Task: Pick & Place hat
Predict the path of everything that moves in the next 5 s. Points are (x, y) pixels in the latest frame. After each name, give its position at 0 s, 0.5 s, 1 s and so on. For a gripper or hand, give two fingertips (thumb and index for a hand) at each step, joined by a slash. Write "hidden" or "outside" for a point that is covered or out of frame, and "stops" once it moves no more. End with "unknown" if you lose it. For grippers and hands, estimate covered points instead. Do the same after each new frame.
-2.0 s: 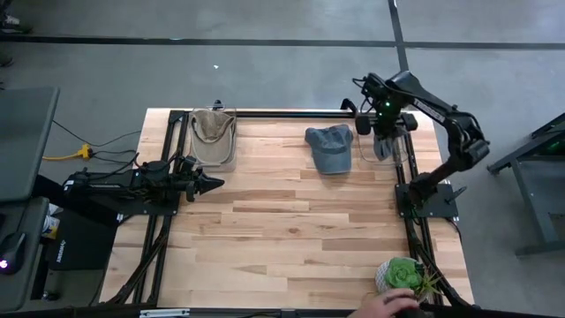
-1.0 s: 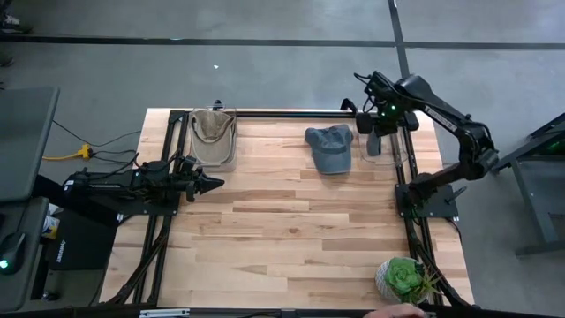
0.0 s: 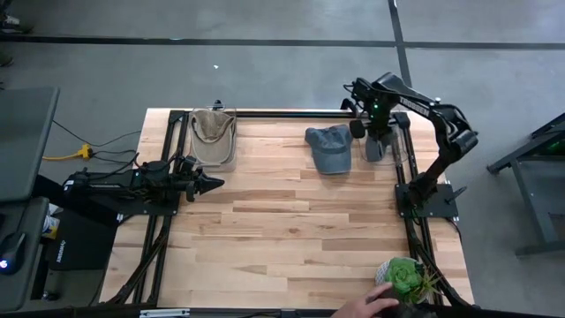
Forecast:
human hand: (380, 316)/(392, 284) (381, 316)/(393, 285) (387, 316)/(401, 294) (381, 316)/(395, 310) outside outside outside outside outside outside outside
robot's right gripper: (376, 141)/(378, 140) (369, 137)/(376, 135) (363, 129)/(371, 128) (355, 132)/(363, 128) (334, 154)/(339, 147) (334, 183)/(337, 174) (331, 190)/(333, 180) (334, 183)/(337, 174) (333, 179)/(336, 165) (335, 169)/(338, 156) (337, 164)/(340, 154)

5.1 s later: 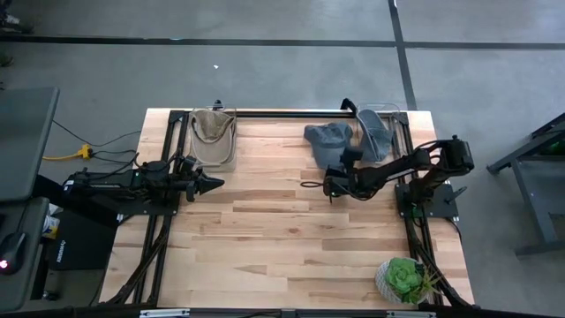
blue baseball cap: (329, 146) (321, 147) (317, 148) (314, 140) (309, 140) (301, 154) (298, 169) (298, 174) (293, 170) (290, 173) (288, 175)
robot's left gripper: (223, 184)/(223, 184) (223, 184)/(223, 184) (223, 184)/(223, 184) (223, 184)/(223, 184) (223, 184)/(223, 184) (223, 184)/(223, 184) (223, 182)/(223, 182) (223, 179)/(223, 179) (223, 172)/(220, 171) (233, 172)/(231, 171) (255, 173)/(256, 172)
robot's right gripper: (337, 163)/(339, 156) (331, 160)/(331, 159) (331, 155)/(331, 155) (334, 147)/(334, 147) (326, 146)/(326, 146) (325, 157)/(325, 157) (324, 170)/(324, 169) (324, 172)/(324, 172) (321, 169)/(321, 168) (315, 171)/(315, 171) (314, 172)/(314, 171)

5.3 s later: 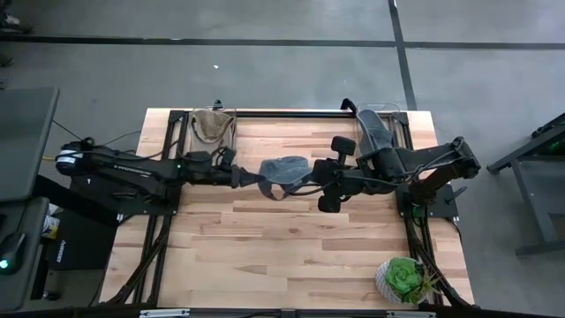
blue baseball cap: (286, 176) (285, 177) (285, 178) (284, 178) (282, 179) (279, 180) (274, 174) (266, 153) (287, 182) (303, 190) (305, 191)
robot's left gripper: (263, 178)/(265, 178) (266, 180)/(268, 179) (267, 177)/(267, 177) (267, 175)/(267, 175) (267, 173)/(267, 173) (267, 167)/(267, 167) (270, 153)/(270, 153) (275, 145)/(275, 145) (277, 140)/(277, 140) (278, 152)/(278, 152) (261, 166)/(261, 166)
robot's right gripper: (314, 171)/(315, 171) (313, 172)/(314, 171) (313, 173)/(313, 173) (313, 174)/(313, 172) (315, 168)/(316, 163) (321, 159)/(325, 151) (319, 168)/(322, 160) (315, 166)/(319, 158) (314, 171)/(317, 163) (309, 179)/(313, 172) (294, 177)/(299, 172)

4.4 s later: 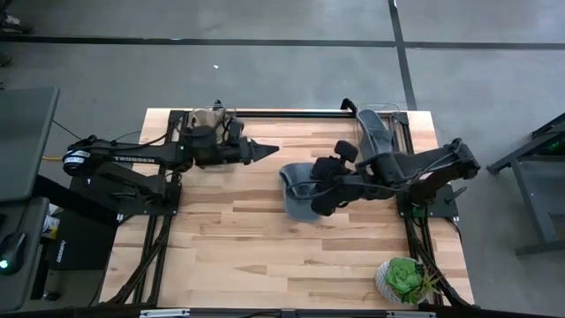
blue baseball cap: (303, 190) (305, 191) (305, 191) (305, 191) (306, 190) (306, 190) (312, 190) (315, 186) (319, 167) (324, 139) (334, 149)
robot's left gripper: (278, 147)/(278, 147) (264, 164)/(264, 164) (245, 162)/(245, 162) (229, 159)/(229, 159) (225, 161)/(225, 161) (221, 161)/(221, 161) (221, 160)/(221, 160) (221, 160)/(221, 160) (227, 158)/(227, 158) (259, 167)/(259, 167) (281, 162)/(284, 160)
robot's right gripper: (310, 177)/(313, 169) (298, 179)/(304, 174) (281, 174)/(290, 166) (277, 176)/(289, 168) (276, 177)/(287, 169) (277, 185)/(288, 178) (284, 184)/(288, 182) (287, 187)/(287, 187) (301, 174)/(301, 174) (323, 161)/(323, 161) (332, 173)/(332, 173)

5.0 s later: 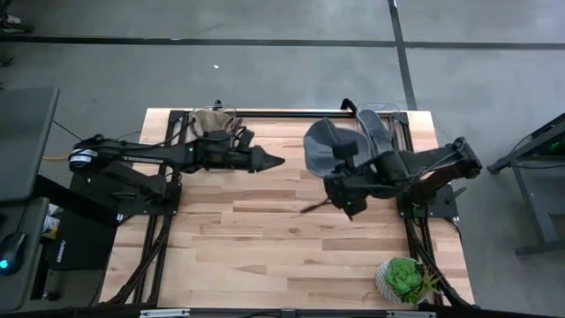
blue baseball cap: (334, 149) (332, 155) (332, 157) (334, 160) (332, 161) (332, 162) (320, 163) (316, 162) (315, 167) stops
robot's left gripper: (281, 162)/(284, 160) (295, 154)/(297, 148) (307, 152)/(311, 146) (317, 153)/(322, 147) (318, 154)/(319, 153) (318, 154)/(318, 154) stops
robot's right gripper: (332, 173)/(332, 173) (332, 179)/(332, 178) (331, 181)/(331, 180) (331, 187)/(331, 186) (331, 187)/(331, 187) (332, 188)/(331, 188) (333, 195)/(331, 188) (331, 189)/(331, 176) (328, 155)/(333, 141) (321, 150)/(325, 135) (316, 151)/(320, 137)

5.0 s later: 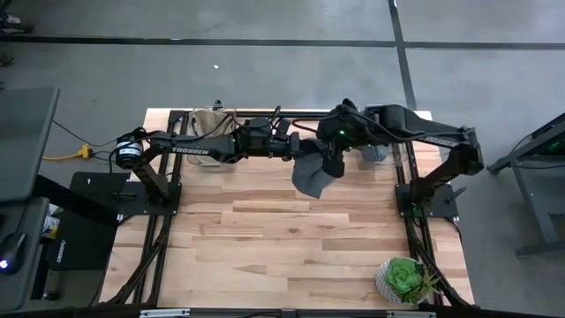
blue baseball cap: (315, 167) (315, 167) (315, 168) (323, 163) (341, 152) (359, 138) (375, 115) (383, 108) (385, 106) (389, 108) (393, 113)
robot's left gripper: (319, 149)/(319, 149) (319, 150)/(319, 150) (319, 152)/(319, 152) (318, 160)/(320, 159) (294, 140)/(299, 138) (282, 141)/(287, 140) (280, 145)/(286, 143) (280, 145)/(286, 143) (280, 145)/(286, 143) (279, 152)/(283, 153) (276, 158)/(281, 159)
robot's right gripper: (316, 151)/(320, 137) (320, 148)/(322, 140) (321, 143)/(321, 143) (327, 140)/(327, 140) (337, 135)/(337, 135) (354, 121)/(354, 121) (362, 108)/(362, 108) (377, 97)/(376, 97) (381, 95)/(381, 94) (371, 100)/(370, 99) (380, 118)/(380, 118)

